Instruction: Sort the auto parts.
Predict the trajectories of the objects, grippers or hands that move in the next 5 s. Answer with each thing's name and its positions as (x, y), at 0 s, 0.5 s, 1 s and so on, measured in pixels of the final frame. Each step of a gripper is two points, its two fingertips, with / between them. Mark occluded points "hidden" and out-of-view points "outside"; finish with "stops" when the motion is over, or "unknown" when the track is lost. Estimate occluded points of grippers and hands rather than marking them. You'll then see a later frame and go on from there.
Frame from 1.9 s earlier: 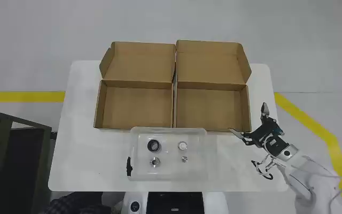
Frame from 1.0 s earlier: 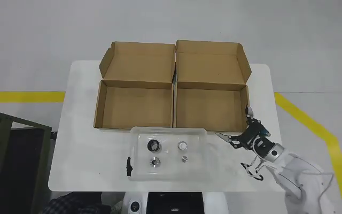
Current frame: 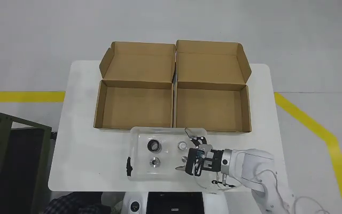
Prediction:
white plastic bottle: (182, 146) (182, 146) (182, 146) (181, 145) (180, 145) (174, 142) (180, 126) (193, 109) (198, 104) (192, 103) (191, 99)
robot's right gripper: (176, 171)/(184, 131) (176, 172)/(183, 134) (176, 166)/(182, 136) (176, 154)/(179, 139) (173, 151)/(175, 140) (166, 150)/(169, 137) (173, 131)/(177, 118) (186, 115)/(192, 101) (191, 109)/(197, 96) (185, 106)/(191, 95) (186, 98)/(192, 88)

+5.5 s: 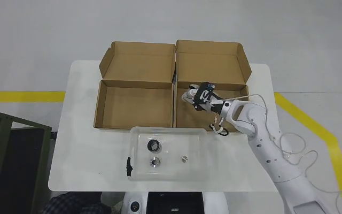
robot's right gripper: (183, 97)/(188, 89) (183, 102)/(187, 93) (181, 110)/(195, 83) (185, 116)/(199, 82) (181, 148)/(188, 106) (184, 165)/(187, 125) (185, 172)/(184, 135) (187, 172)/(185, 138) (186, 170)/(183, 142) (183, 163)/(181, 152) (178, 157)/(177, 153)

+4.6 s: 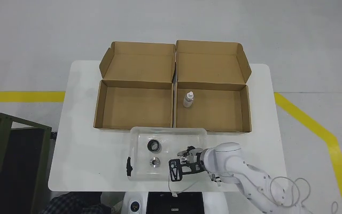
small silver-topped part: (183, 158) (179, 155) (174, 142) (183, 123) (191, 109) (195, 108) (199, 108) hidden hidden hidden hidden
robot's right gripper: (182, 161)/(181, 154) (177, 156)/(177, 152) (171, 144)/(171, 140) (180, 124)/(181, 119) (186, 110)/(188, 105) (189, 107)/(191, 102) (197, 109)/(199, 105) (202, 108)/(203, 104) (200, 108)/(201, 105) (198, 110)/(200, 106) (195, 111)/(203, 94)

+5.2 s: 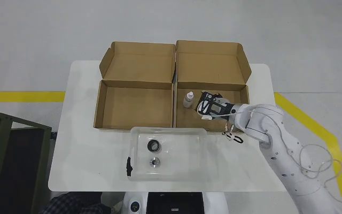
black cylindrical sleeve: (154, 146) (154, 146) (154, 146) (154, 146) (153, 145) (152, 145) (152, 143) (152, 139) (166, 127) (184, 113) (188, 110)
robot's right gripper: (195, 112)/(203, 92) (177, 133)/(184, 111) (158, 153)/(162, 128) (150, 160)/(153, 135) (149, 158)/(151, 135) (150, 155)/(151, 135) (148, 152)/(149, 137) (147, 147)/(149, 132) (153, 138)/(158, 121) (178, 120)/(185, 104) (182, 117)/(188, 100)

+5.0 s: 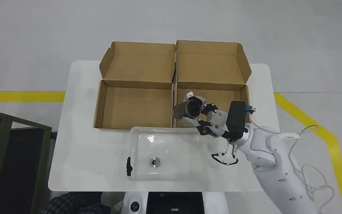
black cylindrical sleeve: (188, 110) (177, 112) (161, 109) (157, 99) (156, 97) hidden hidden hidden hidden (159, 99) (159, 99)
robot's right gripper: (182, 117)/(188, 100) (171, 120)/(178, 103) (154, 116)/(161, 101) (152, 104)/(158, 90) (150, 102)/(155, 88) (149, 104)/(153, 91) (150, 110)/(158, 88) (144, 114)/(155, 81) (139, 129)/(147, 90) (141, 154)/(143, 112) (150, 171)/(148, 132)

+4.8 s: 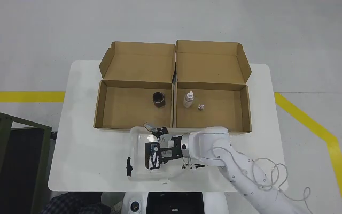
silver metal bushing: (155, 162) (155, 162) (155, 162) (153, 158) (150, 154) (148, 149) (149, 137) (153, 125) (153, 118) (153, 117) (151, 113)
robot's right gripper: (147, 166)/(146, 125) (154, 174)/(150, 137) (156, 174)/(151, 143) (153, 172)/(149, 152) (148, 167)/(147, 156) (143, 157)/(144, 144) (143, 144)/(145, 130) (148, 132)/(151, 117) (146, 126)/(149, 110) (146, 125)/(149, 111) (147, 119)/(148, 107)

